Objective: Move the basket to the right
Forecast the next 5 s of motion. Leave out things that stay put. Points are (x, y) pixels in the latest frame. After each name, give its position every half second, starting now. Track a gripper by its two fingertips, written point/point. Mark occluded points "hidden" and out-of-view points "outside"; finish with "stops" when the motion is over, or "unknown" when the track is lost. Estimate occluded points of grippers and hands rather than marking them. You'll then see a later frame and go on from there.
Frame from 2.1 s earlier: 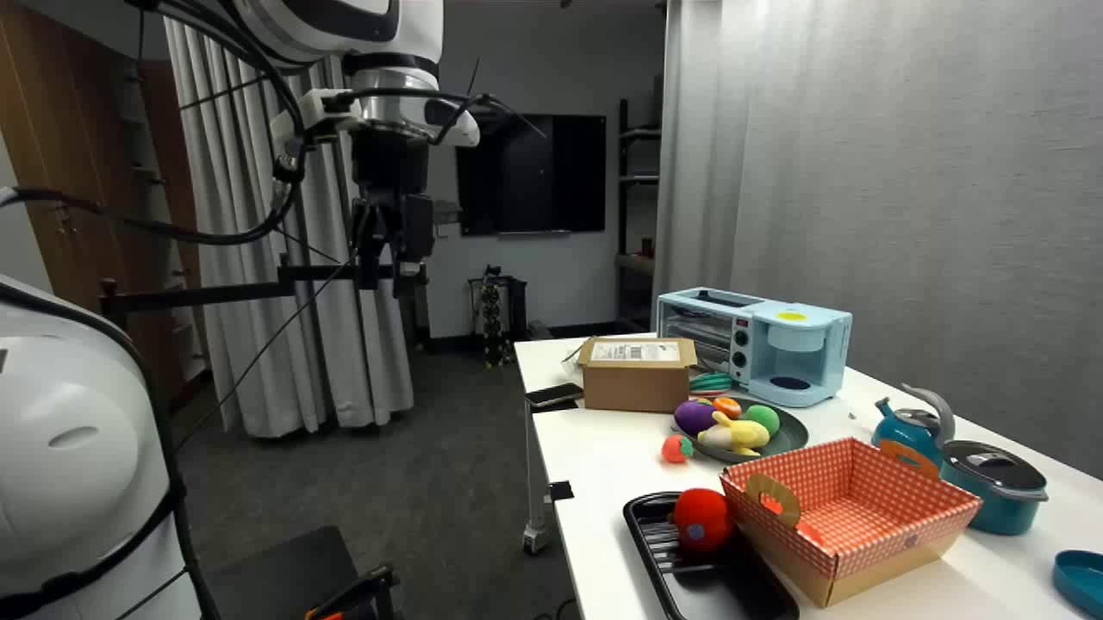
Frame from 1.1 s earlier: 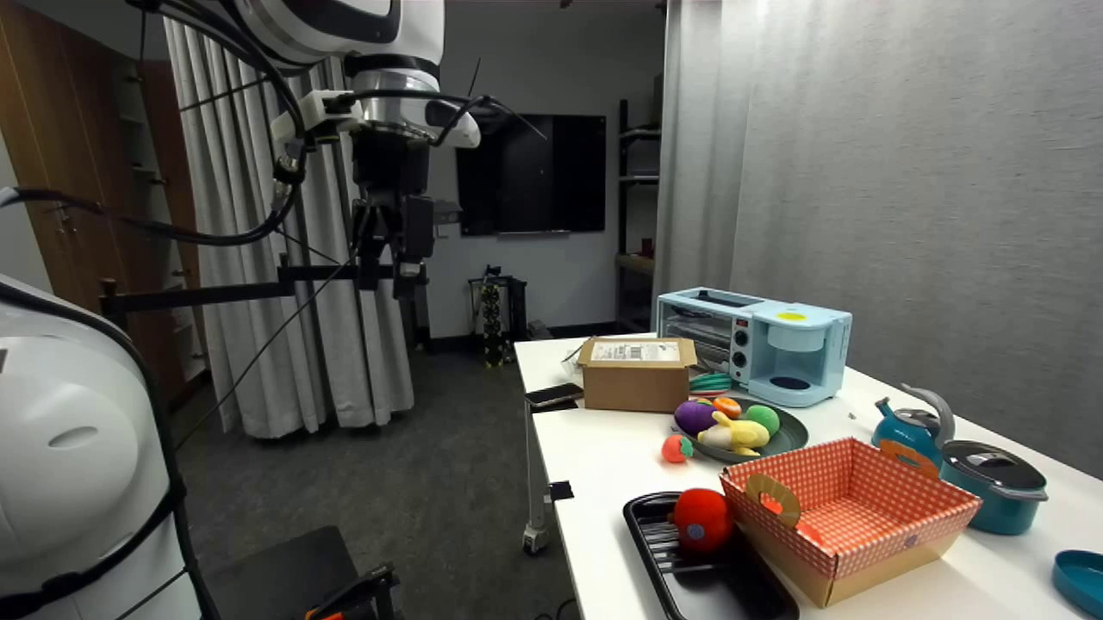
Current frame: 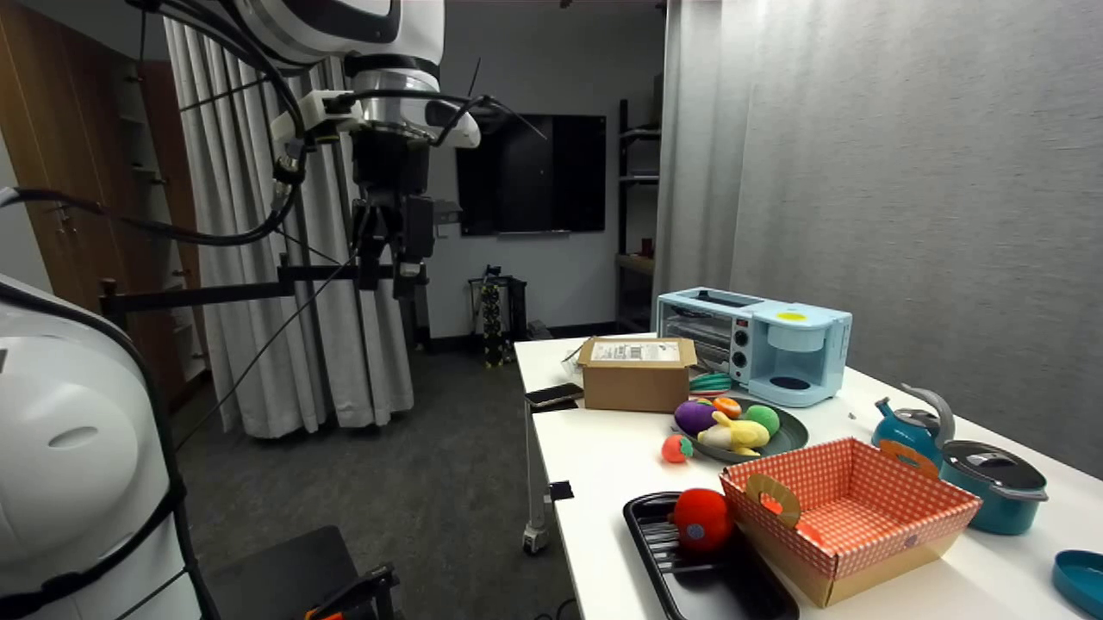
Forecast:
gripper: (405, 297)/(372, 289) (405, 297)/(372, 289) (405, 297)/(372, 289) (407, 296)/(374, 290) (469, 293)/(430, 292) (599, 290)/(543, 284) (729, 312)/(658, 305) (827, 322)/(747, 319) (884, 367)/(799, 361) (902, 411)/(820, 402) (926, 467)/(842, 452)

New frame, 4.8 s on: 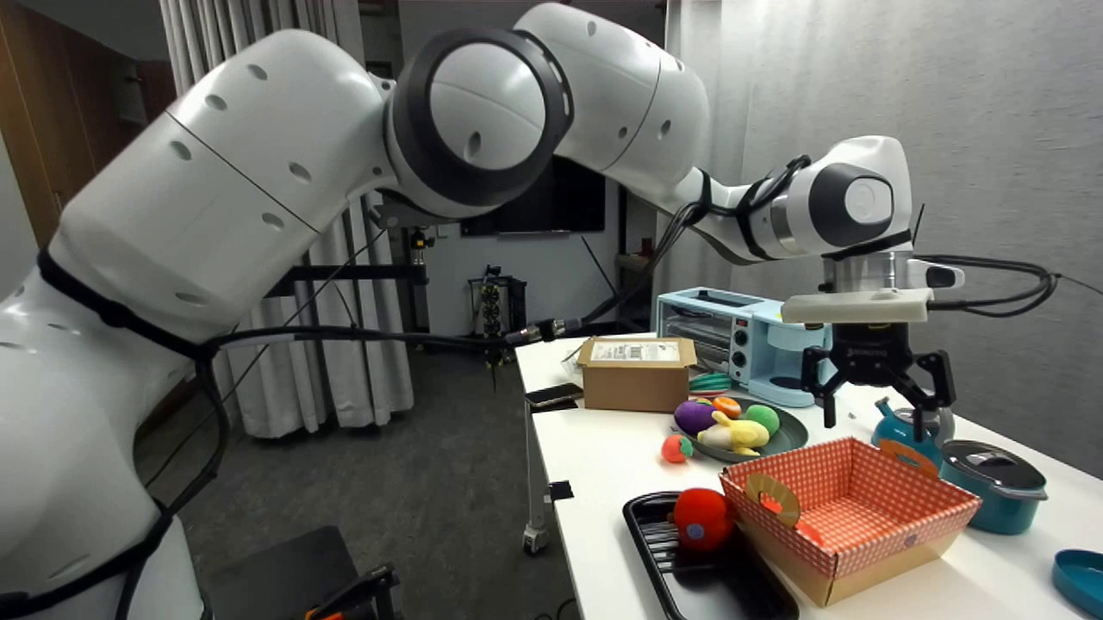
gripper: (920, 441)/(836, 429) (922, 498)/(839, 480) (910, 528)/(829, 506) (902, 533)/(822, 511) (859, 561)/(787, 534) (827, 564)/(795, 550) (891, 532)/(890, 532) (934, 571)/(933, 571) (899, 537)/(898, 536) (867, 538)/(866, 538) (835, 560)/(834, 560)

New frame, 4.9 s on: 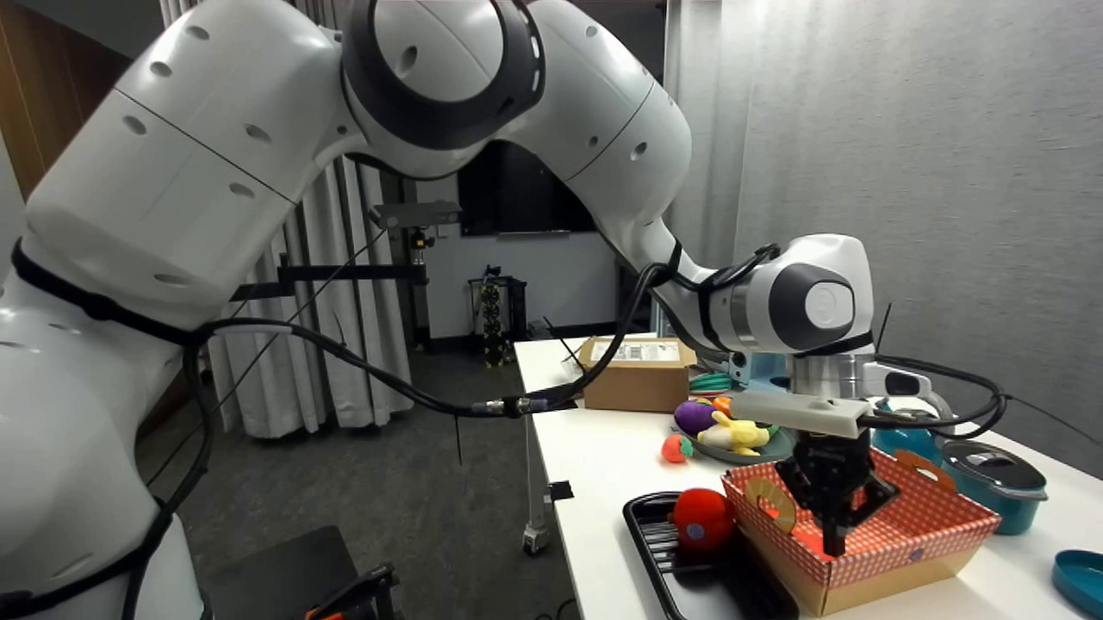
red checkered basket: (858, 525) (879, 543) (894, 558) (934, 585) (934, 599) (930, 595) (925, 589) (906, 579) (894, 575) stops
gripper: (837, 554)/(836, 554) (862, 586)/(861, 585) (884, 616)/(883, 615) outside outside outside (849, 618)/(849, 618) (806, 586)/(805, 586) (780, 575)/(780, 574) (757, 565)/(756, 564) (754, 502)/(753, 502)

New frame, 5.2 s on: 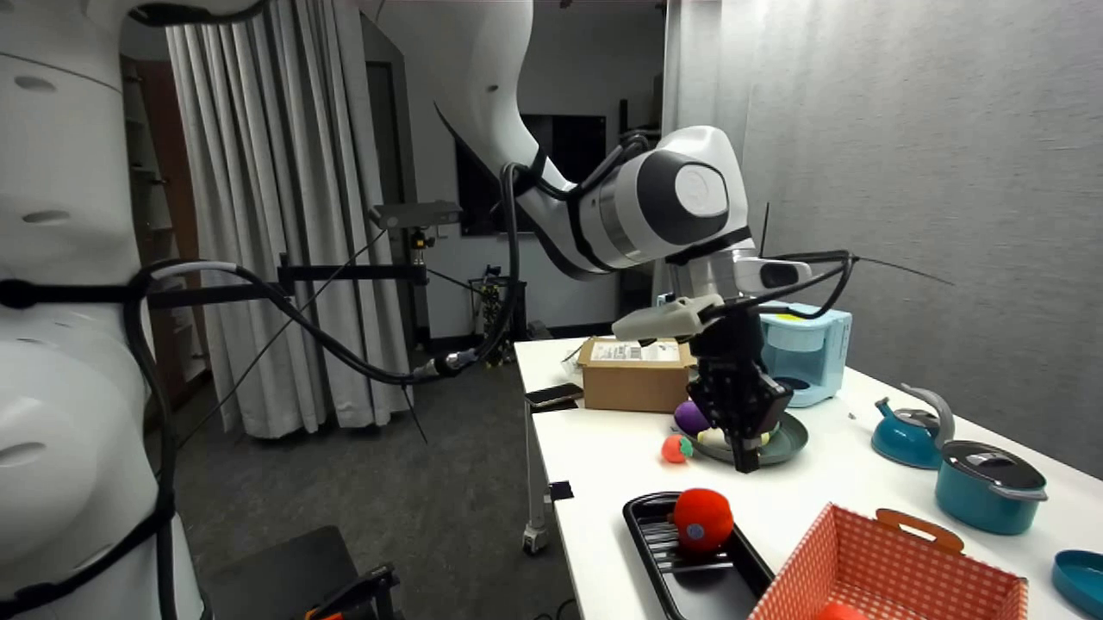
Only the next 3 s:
gripper: (751, 471)/(750, 471) (702, 425)/(702, 425) (648, 410)/(648, 410) (606, 418)/(606, 418) (591, 411)/(590, 411) (585, 415)/(569, 405) (589, 411)/(553, 390)

